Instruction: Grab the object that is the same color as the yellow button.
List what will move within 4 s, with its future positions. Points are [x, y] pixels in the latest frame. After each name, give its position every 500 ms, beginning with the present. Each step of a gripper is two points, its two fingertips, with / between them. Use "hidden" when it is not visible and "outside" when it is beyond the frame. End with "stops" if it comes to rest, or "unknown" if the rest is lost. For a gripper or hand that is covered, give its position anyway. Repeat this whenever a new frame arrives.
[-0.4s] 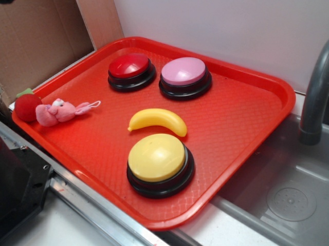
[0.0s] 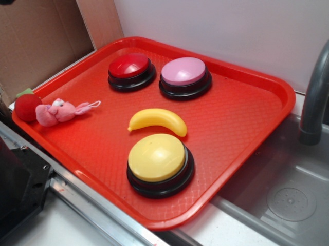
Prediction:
yellow toy banana: [158, 120] [158, 120] [158, 120] [158, 120] [160, 119] [162, 117] [159, 103] [137, 68] [114, 40]
robot's right gripper: outside/[10, 3] [15, 17]/[50, 18] [86, 66]/[133, 53] [136, 102]/[176, 81] [150, 129]/[188, 111] [158, 132]/[194, 116] [157, 124]/[182, 117] [130, 72]/[157, 74] [104, 34]/[127, 37]

